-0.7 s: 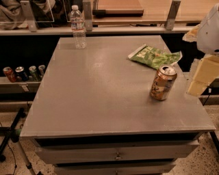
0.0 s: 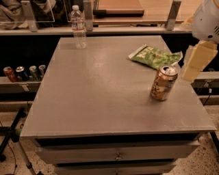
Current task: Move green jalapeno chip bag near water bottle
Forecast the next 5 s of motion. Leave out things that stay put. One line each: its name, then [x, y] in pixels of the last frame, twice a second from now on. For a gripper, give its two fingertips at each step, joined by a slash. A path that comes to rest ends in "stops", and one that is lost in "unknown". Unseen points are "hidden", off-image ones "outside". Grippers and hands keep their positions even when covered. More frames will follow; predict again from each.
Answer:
green jalapeno chip bag: [155, 57] [155, 57] [155, 57] [155, 57] [155, 57] [155, 57] [155, 57] [154, 56] [153, 55] [153, 52] [155, 44]
robot gripper with yellow fingers: [184, 83]/[180, 29] [175, 72]/[175, 33] [165, 62]/[170, 37] [156, 54]/[164, 40] [150, 57]/[158, 42] [146, 61]/[154, 45] [143, 64]/[152, 48] [142, 66]/[151, 50] [144, 64]/[151, 53] [148, 60]/[152, 53] [152, 52]/[156, 45]

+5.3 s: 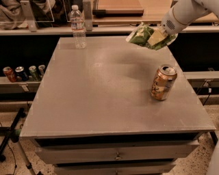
green jalapeno chip bag: [152, 37] [148, 37] [139, 35] [130, 33] [123, 33] [118, 33] [113, 33] [110, 33] [108, 33] [107, 34] [106, 37]
robot gripper with yellow fingers: [149, 45]/[153, 38] [146, 44]/[150, 38] [138, 43]/[141, 36] [129, 41]/[133, 34] [123, 40]/[127, 34] [118, 40]/[121, 34] [113, 41]/[116, 34] [111, 41]/[114, 34] [108, 41]/[111, 34] [107, 42]/[110, 35] [106, 43]/[109, 37]

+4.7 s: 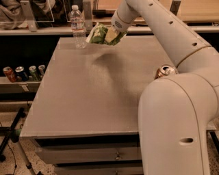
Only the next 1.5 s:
green jalapeno chip bag: [106, 35] [106, 39] [107, 42] [108, 43]
robot gripper with yellow fingers: [106, 42]/[109, 36] [105, 44]/[108, 37] [103, 47]/[108, 37] [101, 50]/[107, 37]

